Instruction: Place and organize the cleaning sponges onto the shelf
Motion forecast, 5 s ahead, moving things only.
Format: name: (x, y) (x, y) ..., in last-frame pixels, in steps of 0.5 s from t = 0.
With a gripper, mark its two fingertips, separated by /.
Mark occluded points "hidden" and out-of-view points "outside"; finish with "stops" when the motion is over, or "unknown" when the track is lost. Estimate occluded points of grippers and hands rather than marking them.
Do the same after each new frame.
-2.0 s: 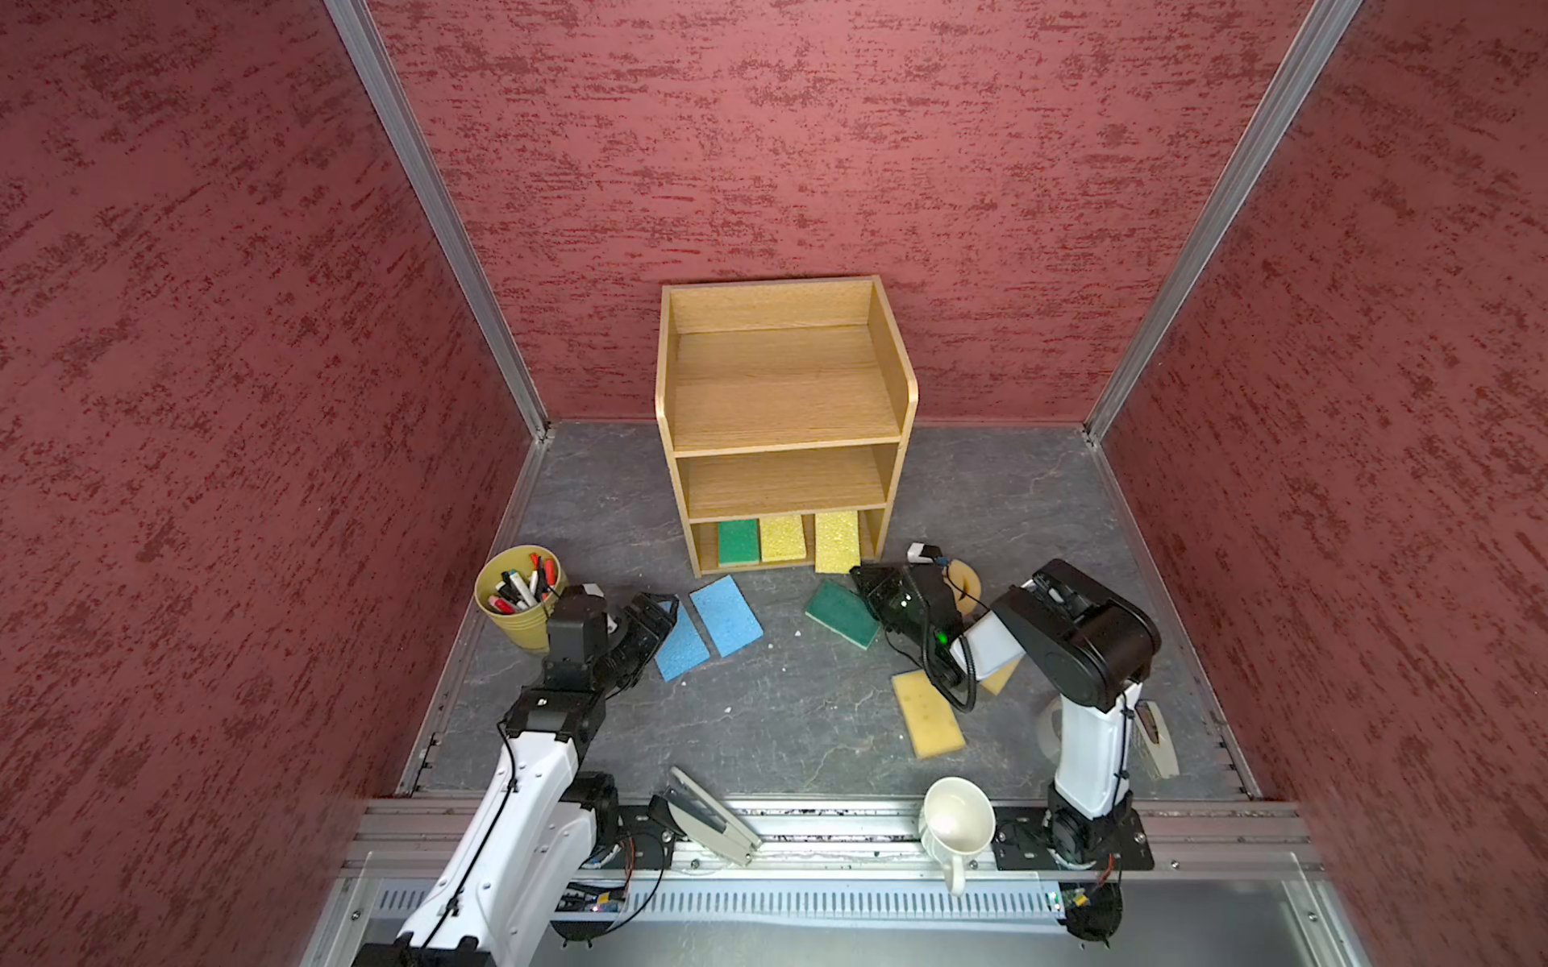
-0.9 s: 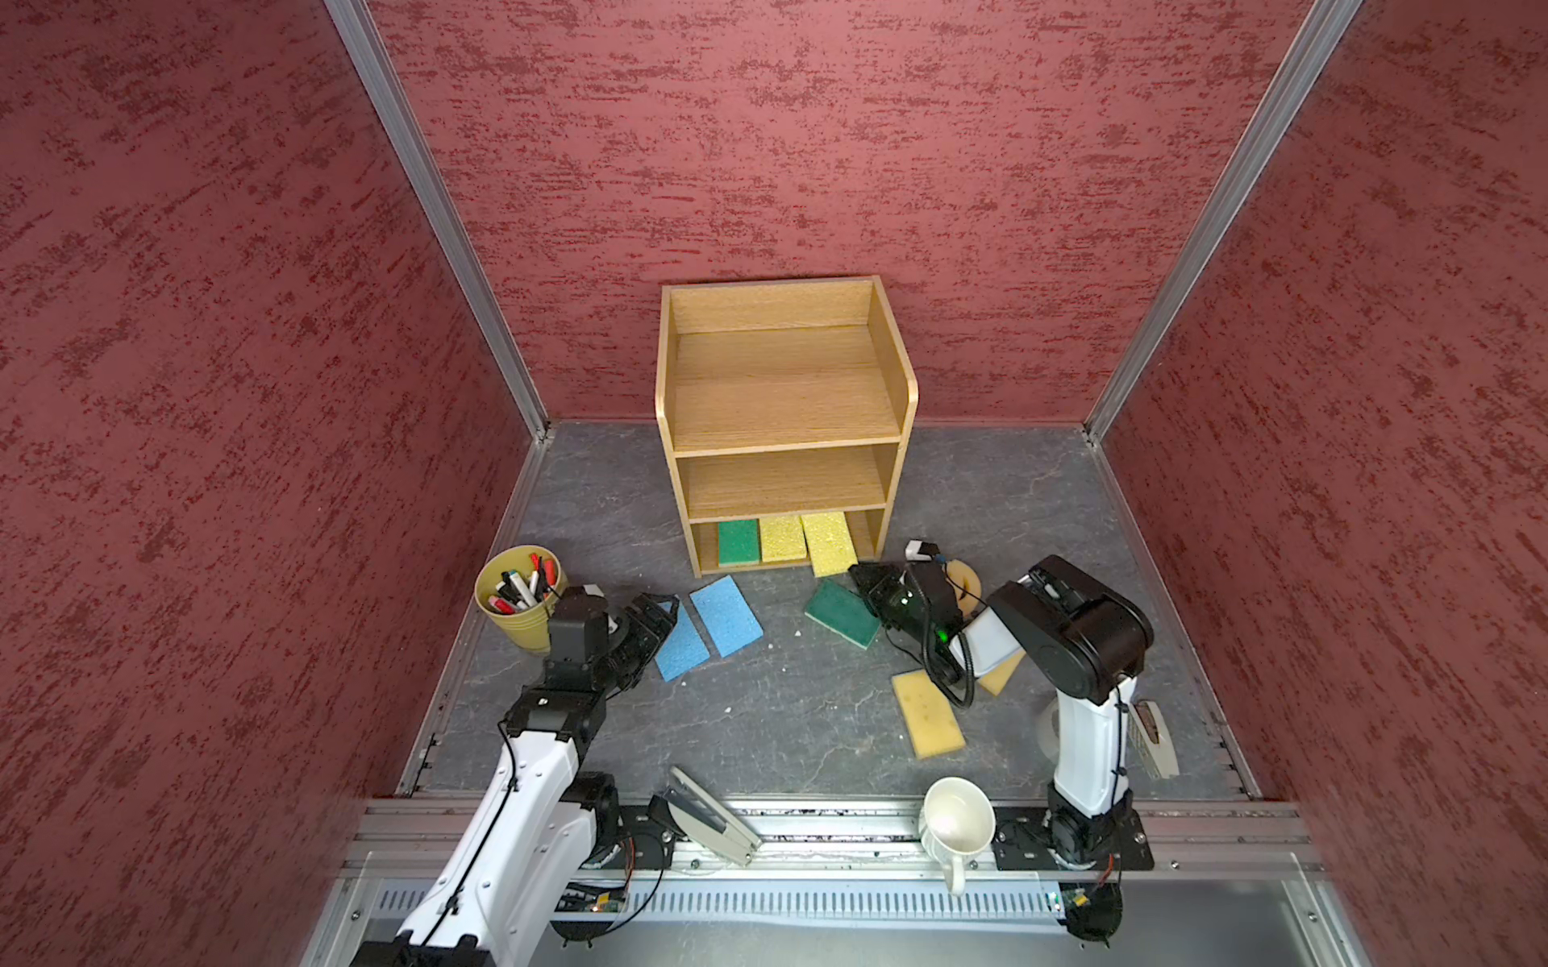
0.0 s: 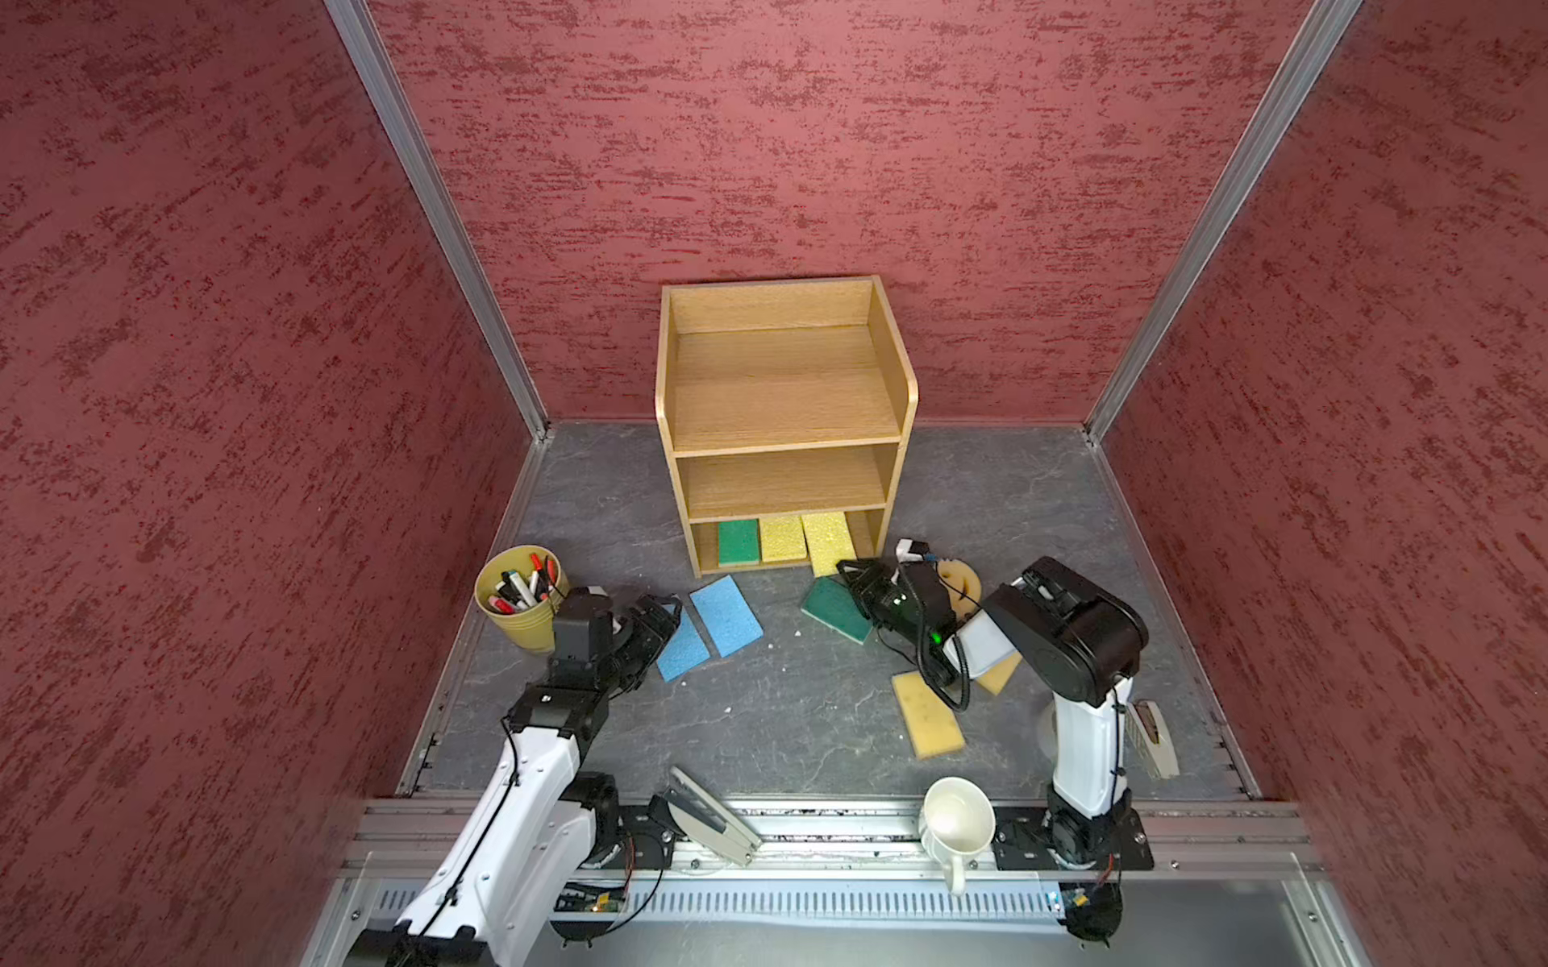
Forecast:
dark green sponge: (837, 609) (837, 604) (837, 604) (834, 603) (831, 603) (830, 604) (833, 608) (822, 647) (810, 674) stops
robot's right gripper: (842, 563)/(847, 573) (845, 561)/(848, 567) (850, 569)/(850, 569) (850, 560)/(850, 560) (841, 559)/(841, 559) (834, 597)/(835, 598) (828, 606)/(829, 607) (815, 655)/(815, 655) (832, 598)/(832, 598) (838, 586)/(838, 586) (832, 572)/(832, 572)

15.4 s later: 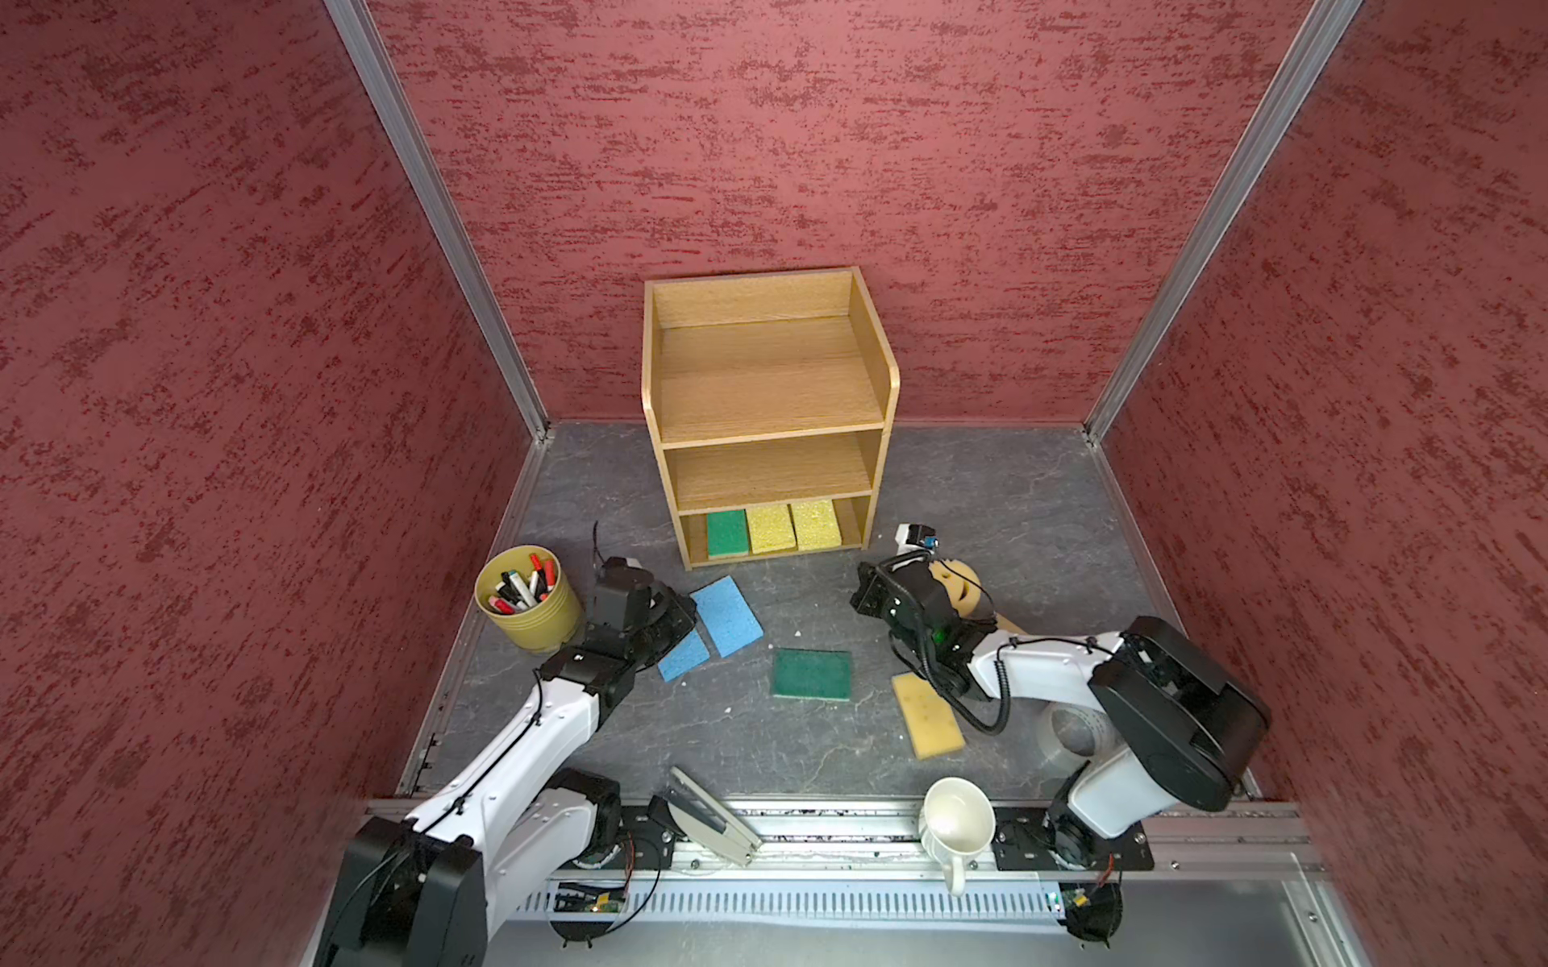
robot's left gripper: (689, 608)/(695, 603) (760, 579)/(774, 575) (736, 577)/(757, 568) (687, 604)/(712, 589) (660, 620)/(684, 602) (655, 630)/(681, 612) (654, 632)/(680, 613) (652, 634)/(679, 613) stops
robot's right gripper: (861, 566)/(861, 566) (859, 554)/(859, 554) (813, 573)/(818, 573) (781, 557)/(788, 555) (783, 543)/(792, 541) (777, 542)/(786, 542) (798, 542)/(807, 543) (801, 536)/(808, 539) (791, 531)/(799, 536) stops

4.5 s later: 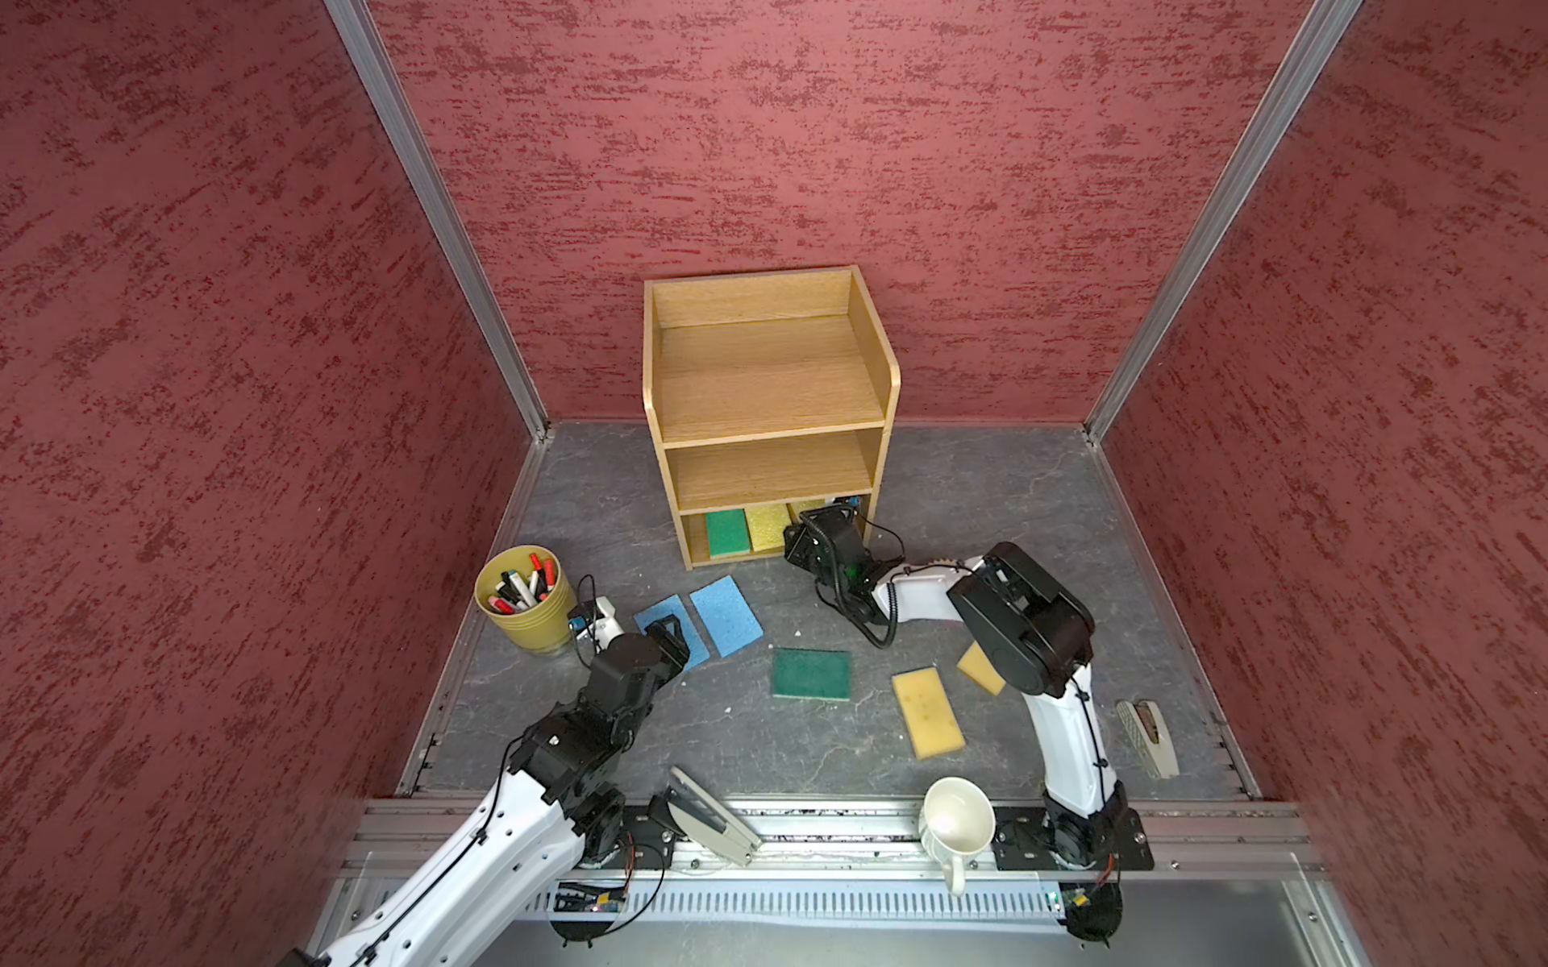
robot's right gripper: (788, 529)/(799, 535) (791, 534)/(793, 535) (787, 537)/(787, 537) (791, 539)/(791, 539) (796, 537)/(796, 537) (794, 536)/(798, 538) (795, 536)/(802, 539) (814, 538)/(823, 543) stops

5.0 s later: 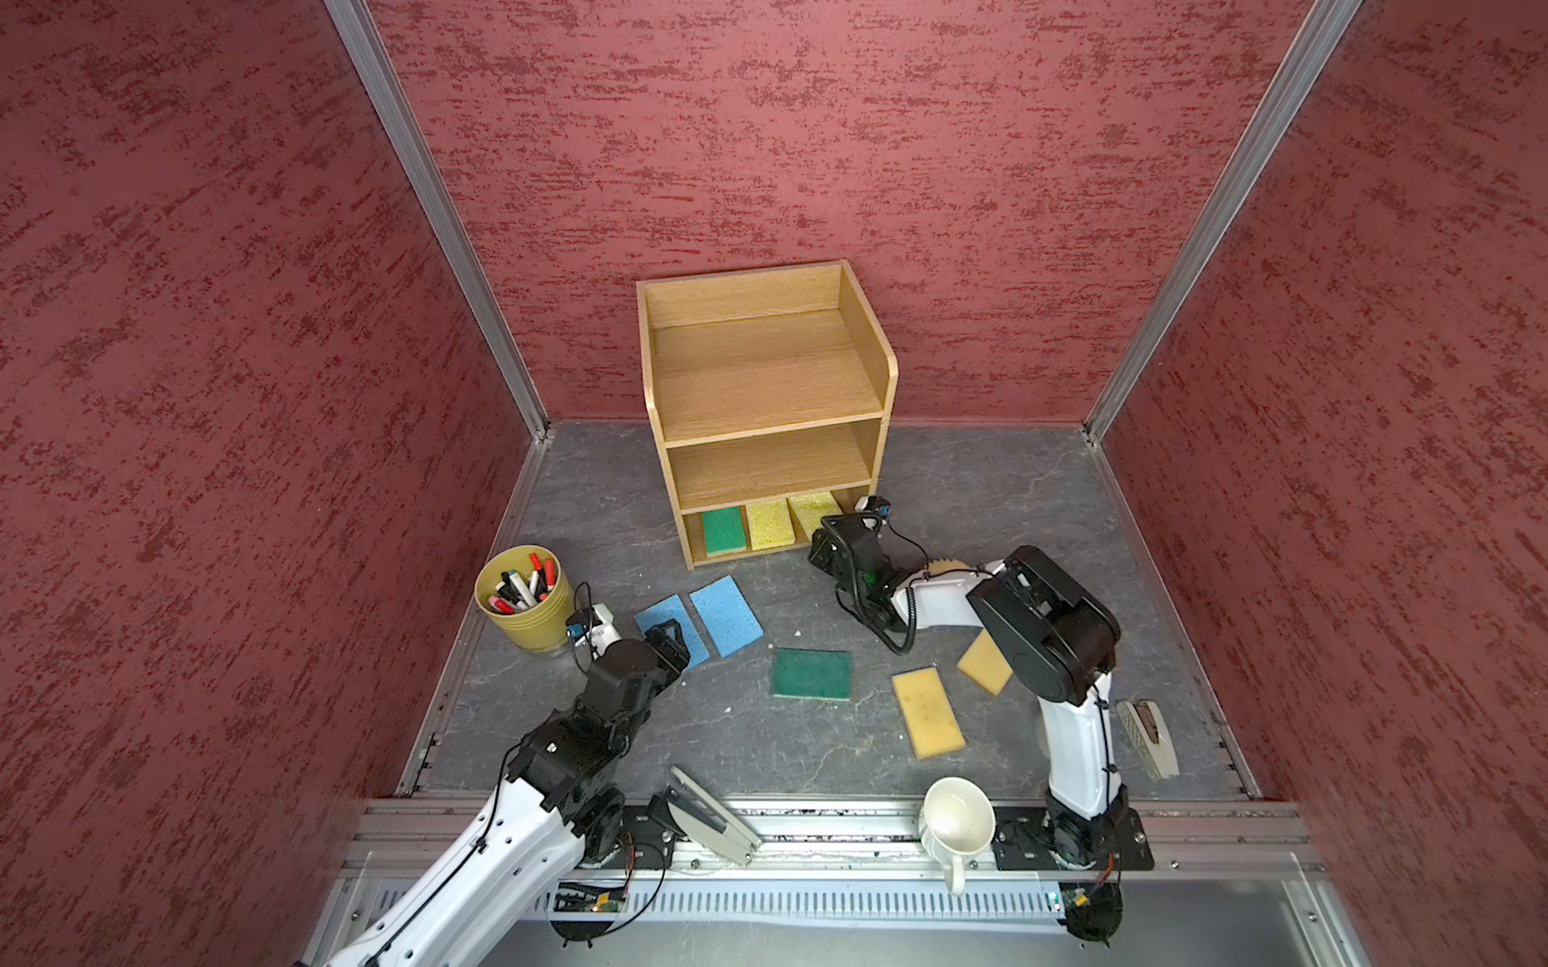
robot's left gripper: (646, 650)/(677, 625) (644, 653)/(675, 626) (644, 654)/(675, 628) (645, 655)/(676, 628) (646, 656)/(677, 629) (645, 656)/(676, 630) (645, 656)/(676, 629) (659, 652)/(691, 629) (726, 605)/(735, 601) (769, 577)/(770, 577) (824, 549)/(828, 549)
robot's right gripper: (819, 532)/(830, 539) (813, 528)/(813, 528) (803, 530)/(803, 530) (821, 527)/(825, 528) (817, 526)/(832, 530) (817, 527)/(821, 529) (813, 529)/(813, 529) (823, 533)/(833, 538) (868, 548)/(877, 555) (844, 540)/(853, 547) (861, 550)/(870, 558)

